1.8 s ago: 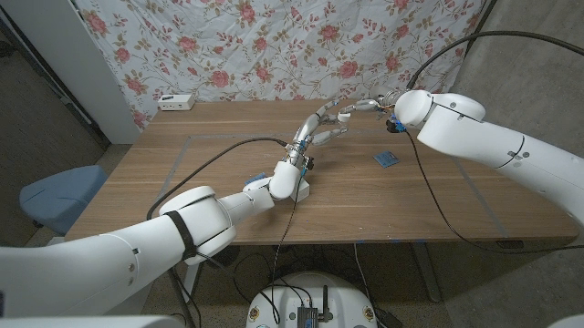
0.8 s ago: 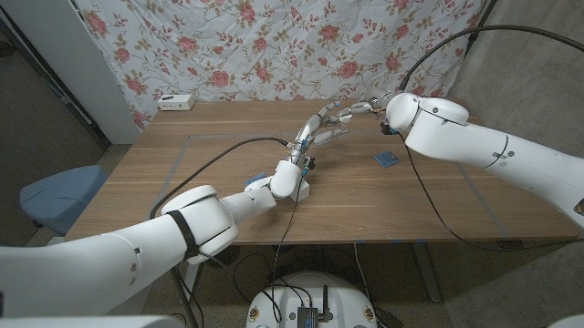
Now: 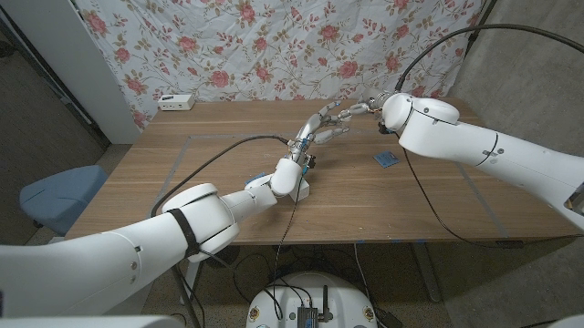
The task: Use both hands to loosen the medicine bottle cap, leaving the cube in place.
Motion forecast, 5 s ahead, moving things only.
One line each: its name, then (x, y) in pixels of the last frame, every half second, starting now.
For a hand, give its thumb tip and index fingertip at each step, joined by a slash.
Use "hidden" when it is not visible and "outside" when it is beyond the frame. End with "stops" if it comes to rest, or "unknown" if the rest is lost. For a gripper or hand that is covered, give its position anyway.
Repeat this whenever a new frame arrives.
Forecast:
right robot hand: (338, 116)/(358, 103) (341, 116)/(356, 105) (341, 117)/(356, 105) (342, 117)/(356, 105) (342, 117)/(356, 105) (343, 118)/(356, 106) (346, 120)/(353, 108) (348, 122)/(351, 109) stops

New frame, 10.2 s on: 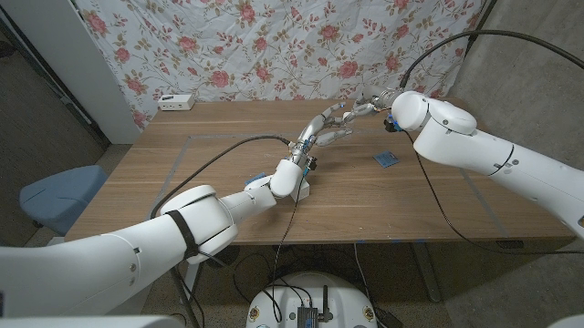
right robot hand: (343, 120)/(354, 108) (344, 121)/(354, 108) (347, 122)/(352, 108) (350, 122)/(350, 109) (352, 121)/(348, 109) (354, 120)/(345, 109) (354, 120)/(345, 109) (355, 120)/(344, 109) (354, 121)/(344, 109) (350, 122)/(346, 106) (347, 121)/(350, 106)

